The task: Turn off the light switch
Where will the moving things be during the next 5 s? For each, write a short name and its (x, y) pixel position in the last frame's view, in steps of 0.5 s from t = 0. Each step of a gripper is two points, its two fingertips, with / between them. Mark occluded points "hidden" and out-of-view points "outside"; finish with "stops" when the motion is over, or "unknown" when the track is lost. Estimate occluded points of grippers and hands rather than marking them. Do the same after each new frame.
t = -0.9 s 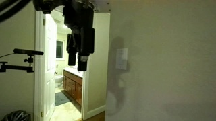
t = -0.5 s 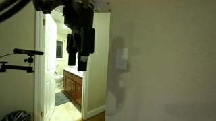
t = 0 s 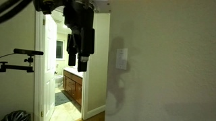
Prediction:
gripper: (82, 72)/(73, 67) (87, 82)/(76, 74) (94, 93)/(82, 86) (94, 94)/(82, 86) (94, 94)/(83, 86) (97, 86)/(87, 81) (104, 80)/(94, 75) (111, 74)/(105, 71) (114, 68)/(113, 68) (117, 66)/(116, 65) (120, 63)/(119, 63)

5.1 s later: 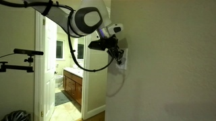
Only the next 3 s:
gripper: (120, 64)/(120, 64) (119, 65)/(119, 65) (106, 74)/(102, 72) (92, 88)/(85, 83) (91, 89)/(82, 83) stops

